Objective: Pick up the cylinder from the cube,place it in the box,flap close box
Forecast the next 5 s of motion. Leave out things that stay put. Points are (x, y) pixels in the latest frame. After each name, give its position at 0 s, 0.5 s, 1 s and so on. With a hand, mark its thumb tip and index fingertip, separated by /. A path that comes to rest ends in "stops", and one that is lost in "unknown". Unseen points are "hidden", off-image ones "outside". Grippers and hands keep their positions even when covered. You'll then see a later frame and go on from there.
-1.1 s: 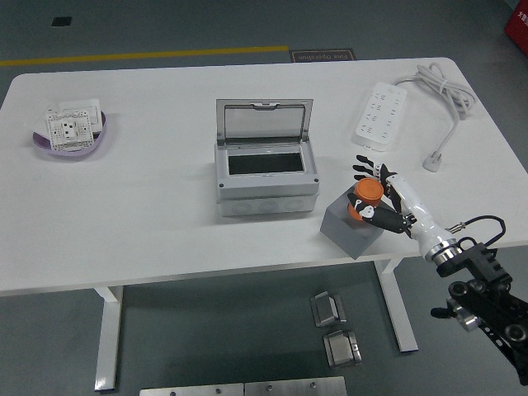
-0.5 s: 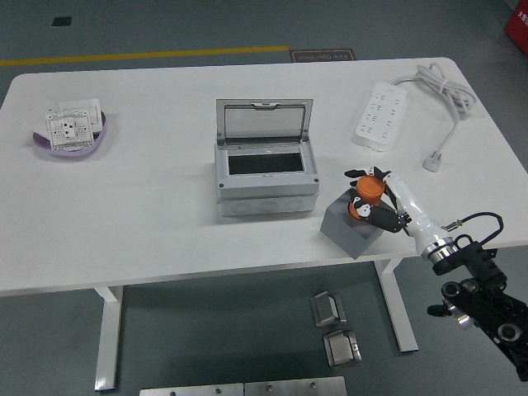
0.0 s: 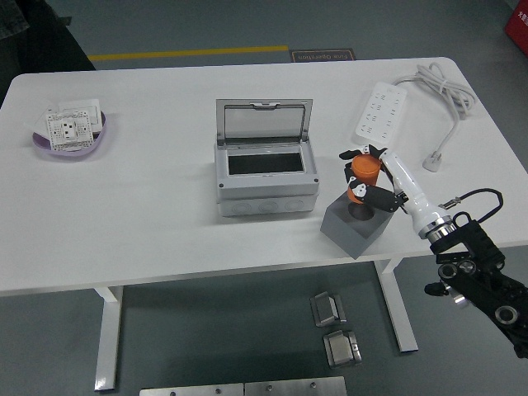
orange cylinder: (363, 178) (308, 156) (276, 129) (264, 144) (264, 148) (262, 150) (253, 167) (248, 164) stops
transparent hinged box lid: (264, 121) (264, 121) (264, 121) (264, 121) (264, 121) (264, 121) (264, 121) (264, 121) (264, 121) (264, 124) (265, 140)
crumpled white tissue: hidden hidden hidden hidden hidden hidden (87, 22) (103, 26) (107, 38) stops
white and black robot hand: (347, 169)/(340, 156) (292, 165)/(278, 143) (260, 141)/(247, 126) (248, 157)/(234, 144) (250, 164)/(233, 150) (250, 163)/(227, 137) (249, 163)/(230, 117) (251, 131)/(236, 79) (256, 105)/(248, 56) (267, 129)/(260, 82) (261, 154)/(249, 107)
human hand on the left: outside outside outside outside outside outside (87, 23)/(73, 19) (106, 30)/(95, 32) (109, 44)/(104, 48) stops
human hand on the right: outside outside outside outside outside outside (255, 107)/(264, 120) (252, 115)/(262, 134) (251, 116)/(262, 134) (251, 117)/(261, 133) (251, 118)/(259, 130)

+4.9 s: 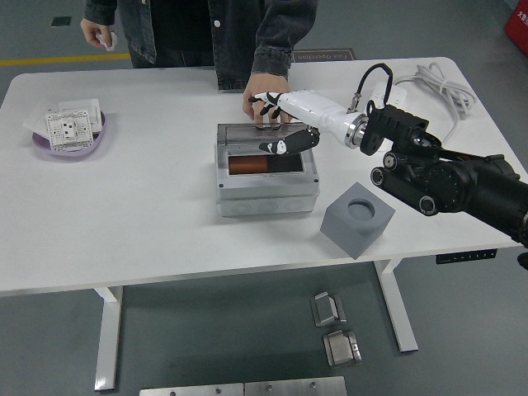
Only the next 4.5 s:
transparent hinged box lid: (265, 134) (266, 160) stops
crumpled white tissue: (107, 40) (108, 38) (84, 21) hidden hidden hidden hidden hidden hidden hidden
white and black robot hand: (260, 146)/(249, 99) (265, 186)/(251, 140) (318, 170)/(311, 123) (366, 148)/(368, 105) (462, 108)/(469, 79) outside outside outside (488, 91)/(480, 78) (493, 82)/(479, 71)
human hand on the left: (110, 45)/(101, 47) (111, 44)/(105, 46) (83, 26)/(75, 25) outside outside outside outside outside outside outside
human hand on the right: (252, 118)/(259, 129) (251, 118)/(257, 135) (232, 99)/(239, 110) (76, 33)/(70, 45) outside outside outside outside outside outside

